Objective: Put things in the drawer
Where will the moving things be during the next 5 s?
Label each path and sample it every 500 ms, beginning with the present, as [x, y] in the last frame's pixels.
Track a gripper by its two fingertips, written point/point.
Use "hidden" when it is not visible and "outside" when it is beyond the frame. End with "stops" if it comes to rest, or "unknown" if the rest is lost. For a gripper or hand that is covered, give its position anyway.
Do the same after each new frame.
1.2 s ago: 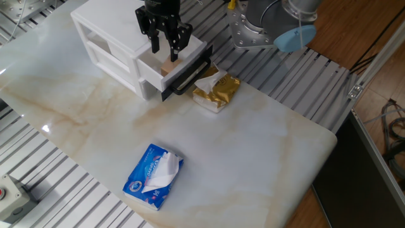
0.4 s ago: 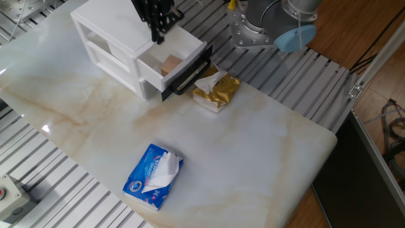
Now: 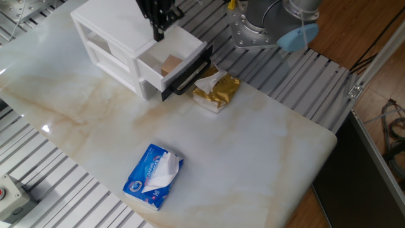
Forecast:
white drawer with black bar handle: [168, 60] [168, 60] [168, 60] [168, 60] [168, 60] [168, 60] [168, 60] [166, 57] [163, 54] [159, 51] [154, 48]
brown wooden block: [171, 66] [171, 66] [171, 66] [171, 66] [171, 66] [171, 66] [171, 66] [170, 63] [166, 60] [163, 58] [158, 54]
gripper: [159, 38]/[158, 37] [173, 50]/[173, 50] [185, 63]/[185, 63] [189, 71]/[189, 71] [194, 72]/[194, 72] [195, 71]/[195, 71] [193, 69]/[193, 69] [192, 65]/[192, 65] [189, 61]/[188, 61] [184, 57]/[184, 57] [181, 53]/[181, 53]

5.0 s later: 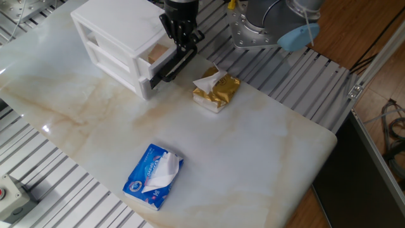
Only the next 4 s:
white drawer with black bar handle: [154, 48] [148, 44] [145, 42] [144, 41] [142, 40] [139, 38] stops
brown wooden block: [158, 54] [152, 50] [149, 48] hidden hidden hidden hidden hidden hidden
gripper: [182, 54]/[182, 54] [177, 48]/[177, 48] [174, 45]/[173, 45] [170, 43]/[170, 43] [169, 43]/[169, 43] [163, 38]/[162, 38] [166, 41]/[166, 41] [161, 35]/[160, 34] [143, 21]/[143, 21]

